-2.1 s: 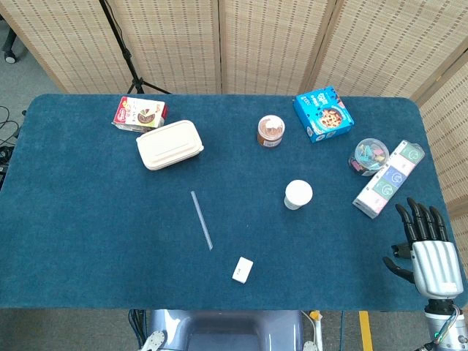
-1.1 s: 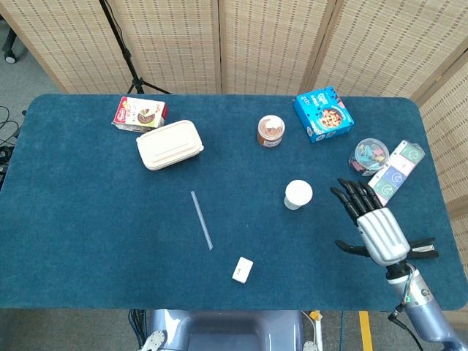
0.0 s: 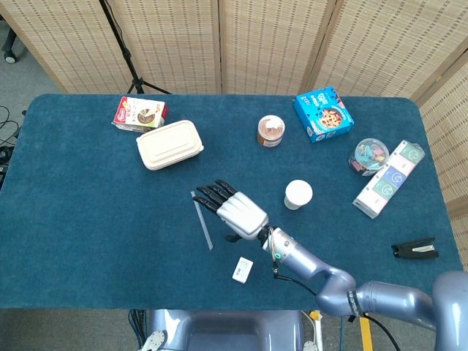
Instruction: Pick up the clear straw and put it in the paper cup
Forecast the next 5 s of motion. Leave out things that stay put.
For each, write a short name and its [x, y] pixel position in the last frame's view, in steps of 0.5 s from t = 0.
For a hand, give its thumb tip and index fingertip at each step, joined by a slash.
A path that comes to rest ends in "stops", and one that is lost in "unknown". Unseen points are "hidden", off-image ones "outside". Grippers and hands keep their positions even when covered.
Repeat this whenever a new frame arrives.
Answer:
clear straw: [202, 220] [202, 220] [202, 220] [202, 220] [203, 219] hidden hidden [227, 203] [230, 198] [240, 189] [239, 189]
right robot hand: [226, 238]/[194, 198] [207, 245]/[172, 211] [199, 238]/[164, 210] [196, 238]/[162, 214] [201, 233]/[168, 211] [214, 219]/[186, 198] [219, 212]/[191, 187] [225, 210]/[200, 185] [237, 208]/[213, 183] [244, 205]/[223, 180] [249, 199]/[242, 170]

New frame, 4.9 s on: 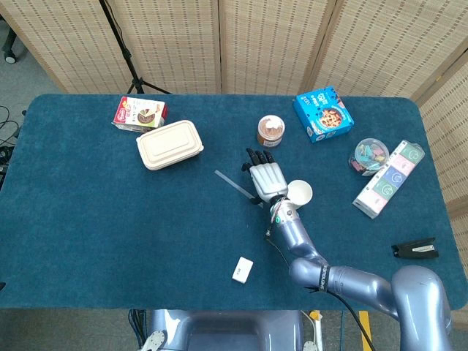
clear straw: [239, 189] [239, 189] [239, 189] [239, 189] [240, 188] [242, 183] [238, 178] [229, 170] [244, 163] [265, 171] [284, 177]
right robot hand: [251, 200]/[243, 170] [240, 192]/[240, 171] [233, 189]/[235, 172] [232, 188]/[234, 176] [235, 187]/[236, 179] [237, 185]/[238, 180] [234, 182]/[234, 177] [226, 172]/[226, 167] [243, 164]/[242, 159] [263, 171]/[263, 165] [283, 178]/[282, 172]

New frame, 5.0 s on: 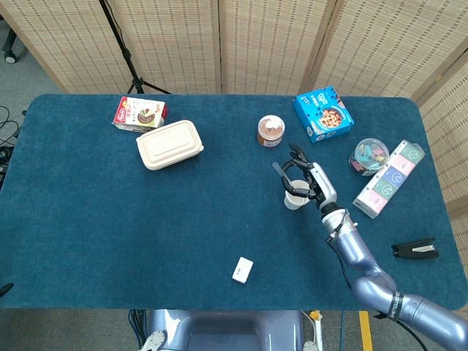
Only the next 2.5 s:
clear straw: [284, 177] [295, 179] [296, 185] [292, 188] [287, 190] [287, 190]
right robot hand: [283, 178]/[282, 172] [295, 181]/[295, 175] [295, 186]/[295, 180] [292, 189]/[291, 181] [297, 191]/[293, 170] [308, 208]/[315, 158]

